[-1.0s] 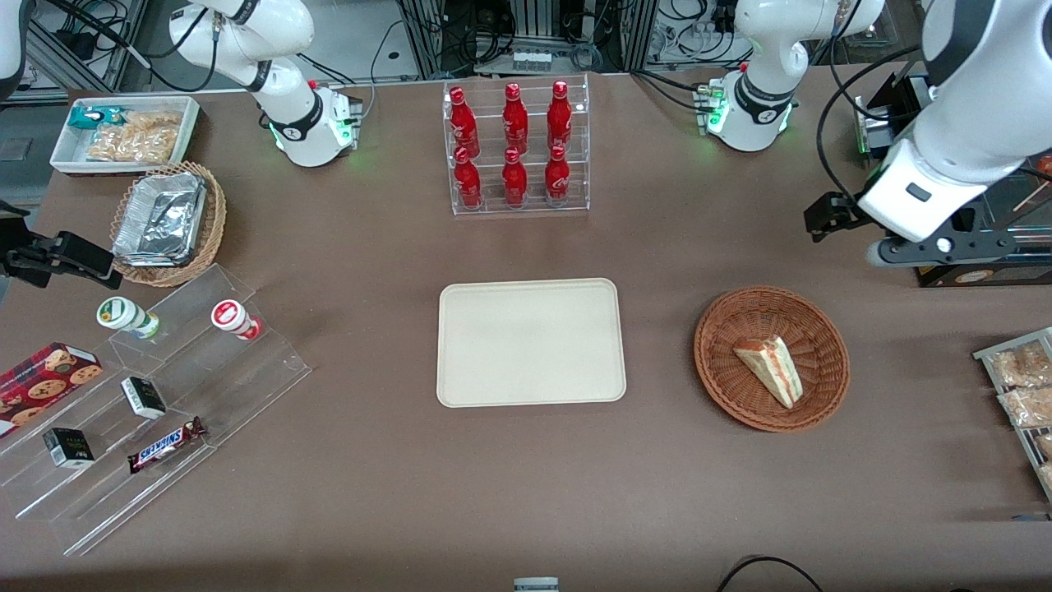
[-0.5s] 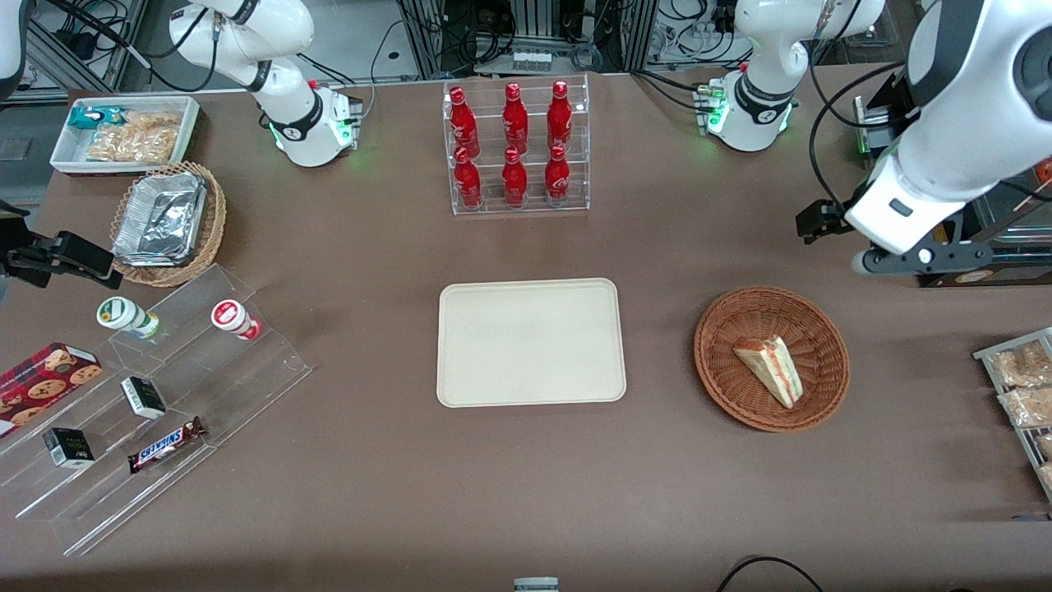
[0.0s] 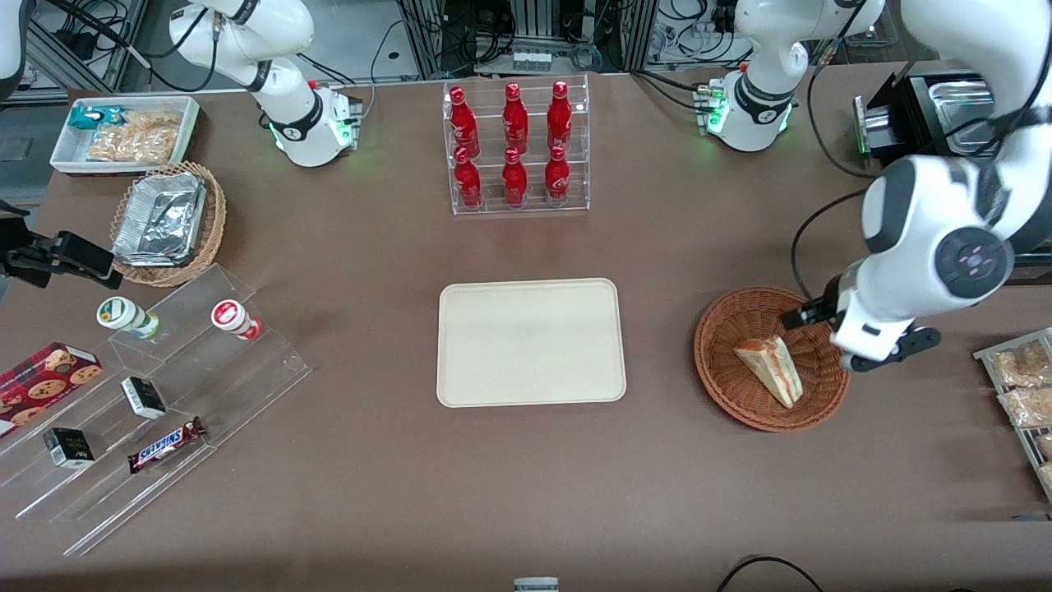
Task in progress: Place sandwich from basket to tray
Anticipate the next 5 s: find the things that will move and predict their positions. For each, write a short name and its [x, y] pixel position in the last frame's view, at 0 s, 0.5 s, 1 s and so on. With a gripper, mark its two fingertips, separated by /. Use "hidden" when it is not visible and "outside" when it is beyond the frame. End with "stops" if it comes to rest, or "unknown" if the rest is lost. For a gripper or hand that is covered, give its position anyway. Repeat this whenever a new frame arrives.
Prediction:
triangular sandwich: [771, 368] [771, 368] [771, 368] [774, 368] [675, 368] [583, 360] [564, 359] [544, 357] [533, 357] stops
gripper: [790, 318]/[839, 300] [756, 356]/[793, 330] [748, 359]/[777, 336] [761, 353]/[770, 347] [663, 339]/[671, 336] [533, 322]/[540, 320] [519, 336]/[543, 331] [559, 365]/[604, 349] [663, 379]/[712, 357] [809, 333]/[867, 318] [833, 238]/[900, 231]

